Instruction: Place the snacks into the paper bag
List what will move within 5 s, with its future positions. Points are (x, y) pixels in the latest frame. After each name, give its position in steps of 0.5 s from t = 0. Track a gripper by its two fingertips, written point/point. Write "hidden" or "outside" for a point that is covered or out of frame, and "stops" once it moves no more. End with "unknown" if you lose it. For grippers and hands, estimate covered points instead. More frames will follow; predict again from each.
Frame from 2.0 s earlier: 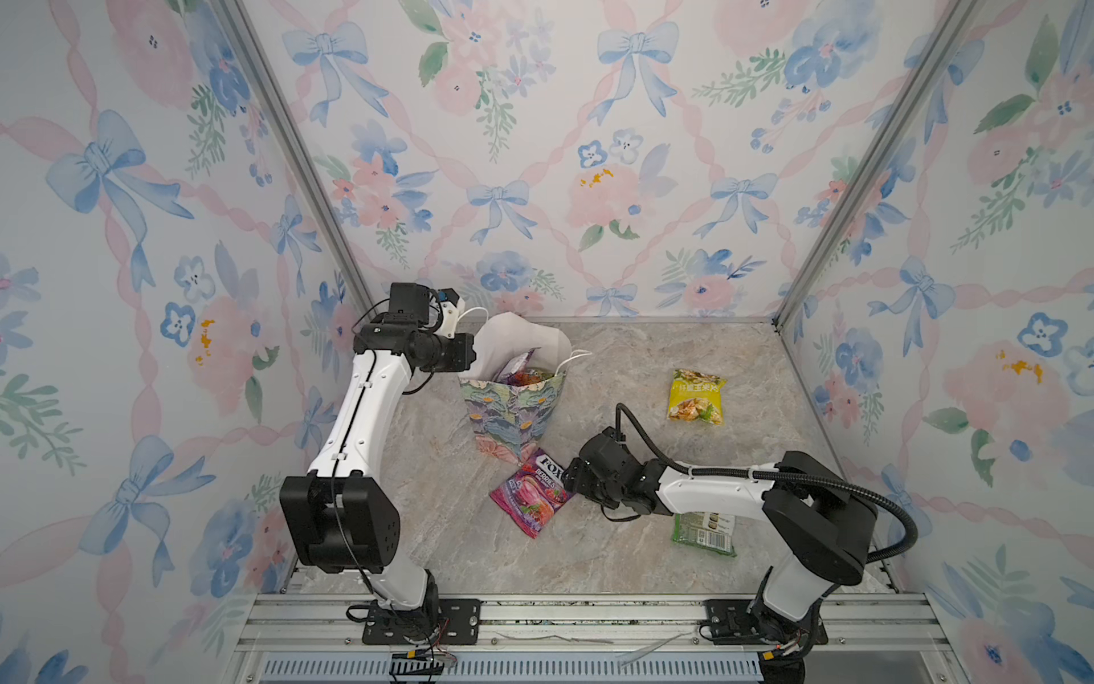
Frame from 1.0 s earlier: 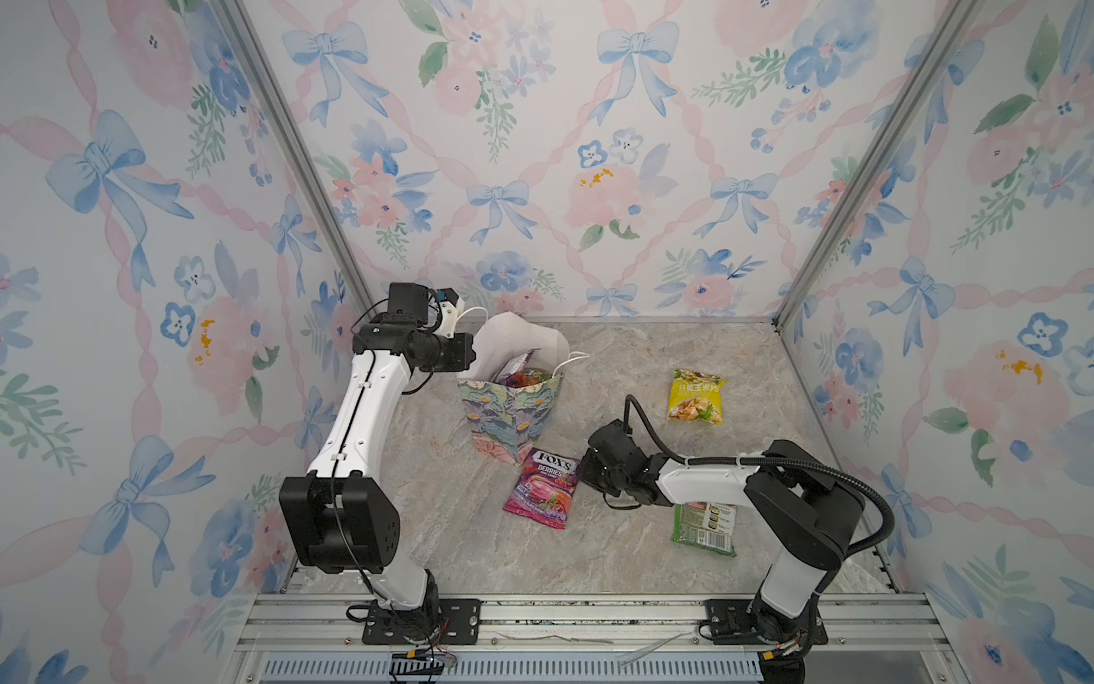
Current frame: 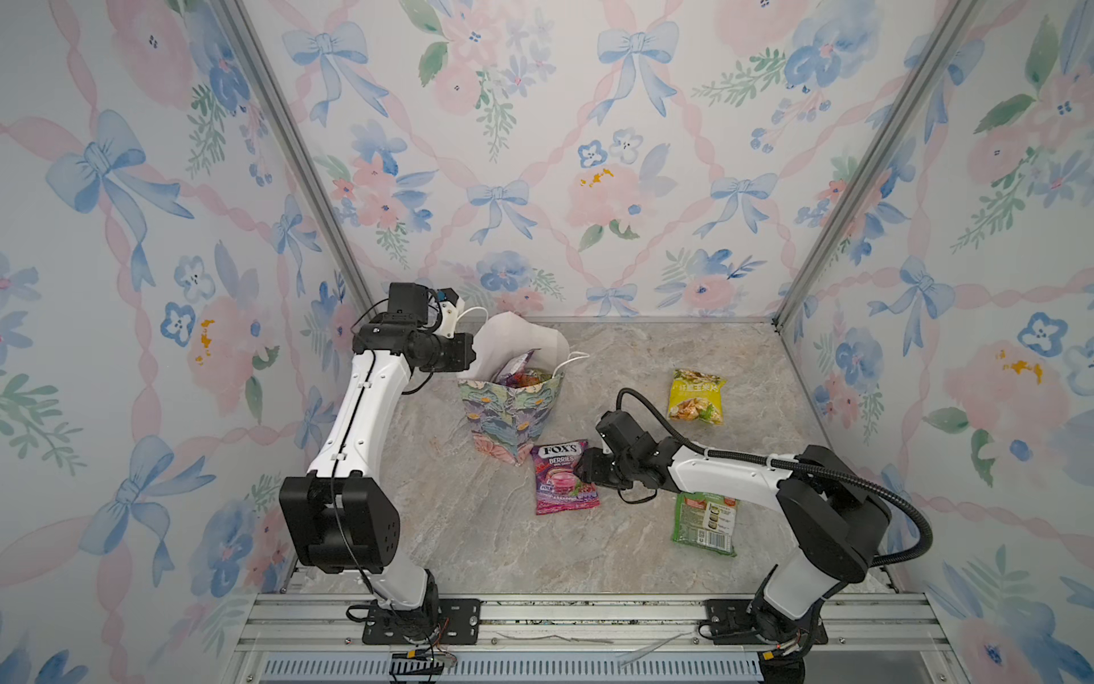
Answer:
pink Fox's candy packet: (564, 477) (562, 474) (571, 465) (604, 421) (618, 338) (557, 308) (523, 325) (515, 356) (509, 374) stops
robot's right gripper: (574, 471)/(594, 475) (575, 478)/(584, 481) (581, 465)/(583, 466) (616, 423)/(617, 424) (629, 337)/(630, 338) (566, 306)/(568, 306) (526, 316)/(528, 317) (519, 352)/(520, 352) (505, 338)/(531, 345) (528, 336)/(571, 334) (674, 422)/(720, 431)

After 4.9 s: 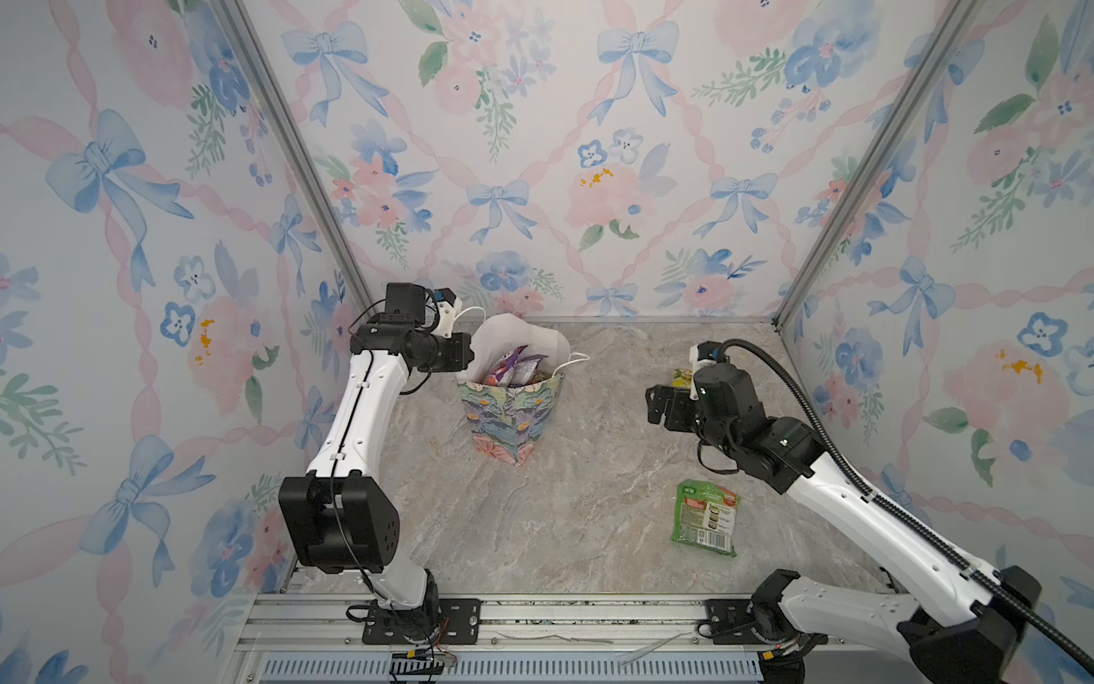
green snack packet: (704, 518) (704, 518) (704, 518) (685, 521) (679, 522) (662, 515) (650, 510) (647, 508) (640, 503) (630, 482) (611, 393)
robot's right gripper: (646, 392)/(690, 397) (705, 474)/(747, 495) (702, 493)/(741, 517) (681, 485)/(714, 511) (675, 494)/(714, 514) (657, 521)/(695, 536) (642, 504)/(671, 516) (653, 519)/(677, 528) (655, 517)/(661, 520) (649, 496)/(651, 497) (632, 404)/(633, 404)

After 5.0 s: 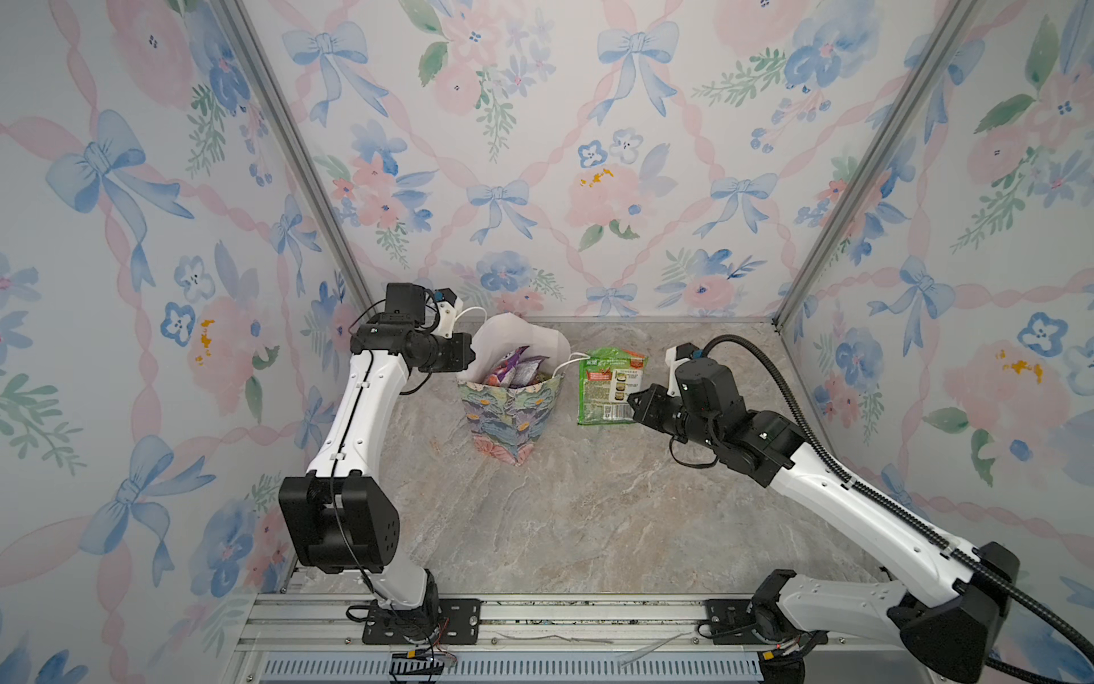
green snack packet: (610, 386) (591, 354) (558, 353) (526, 352) (532, 376) stops
yellow snack packet: hidden (696, 397) (696, 397) (696, 397) (696, 397) (696, 397) (696, 397) (696, 397) (695, 395) (684, 379) (653, 339)
robot's right gripper: (631, 398)/(633, 399) (612, 332)/(614, 332) (546, 311)/(548, 312) (532, 353)/(534, 353) (522, 347)/(548, 350) (517, 319)/(549, 311) (637, 343)/(679, 348) (717, 379)/(747, 398) (703, 401)/(721, 413) (707, 400)/(708, 401) (680, 367)/(681, 368)

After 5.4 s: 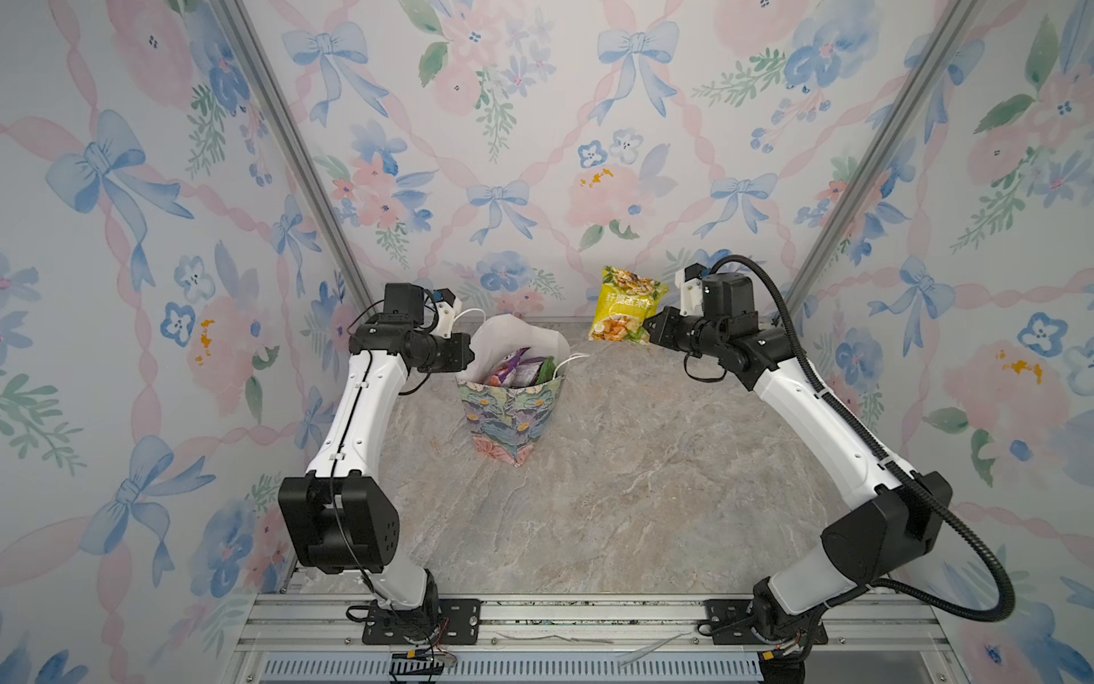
yellow snack packet: (627, 306) (551, 288) (522, 310) (521, 334) (519, 352) (518, 369) stops
robot's left gripper: (474, 357)/(474, 357) (474, 357)/(474, 357) (473, 357)/(473, 357) (473, 357)/(473, 357) (473, 357)/(473, 357) (473, 357)/(473, 357) (473, 357)/(473, 357) (475, 357)/(475, 357) (473, 357)/(478, 356) (457, 358)/(493, 353) (447, 344)/(486, 344)
robot's right gripper: (644, 323)/(645, 324) (576, 292)/(577, 292) (537, 324)/(539, 324) (546, 340)/(548, 340) (534, 357)/(553, 357) (525, 304)/(550, 298) (513, 358)/(526, 351) (518, 363)/(531, 357) (521, 324)/(558, 309) (584, 303)/(632, 287) (653, 305)/(700, 301)

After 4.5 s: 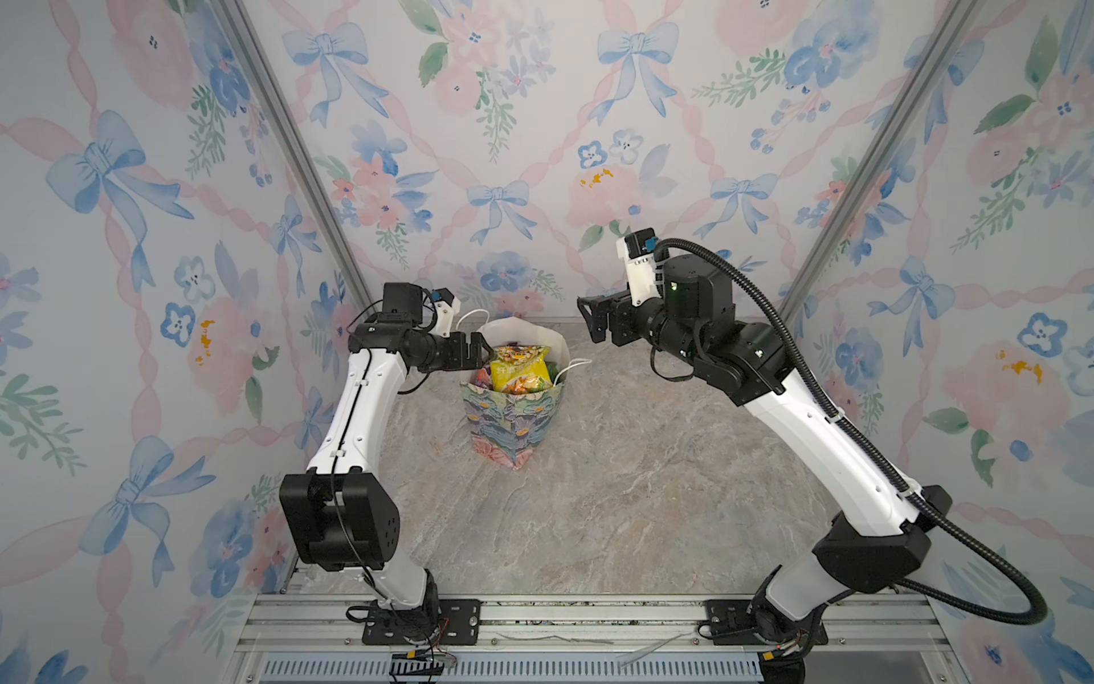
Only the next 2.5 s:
robot's left gripper: (457, 358)/(493, 353) (447, 344)/(486, 344) (397, 369)/(446, 367) (404, 433)/(446, 422) (416, 428)/(459, 425) (424, 418)/(465, 418)
robot's right gripper: (581, 300)/(628, 284) (651, 305)/(698, 300) (693, 366)/(740, 367) (707, 402)/(753, 403) (705, 413)/(748, 415) (704, 413)/(747, 415)

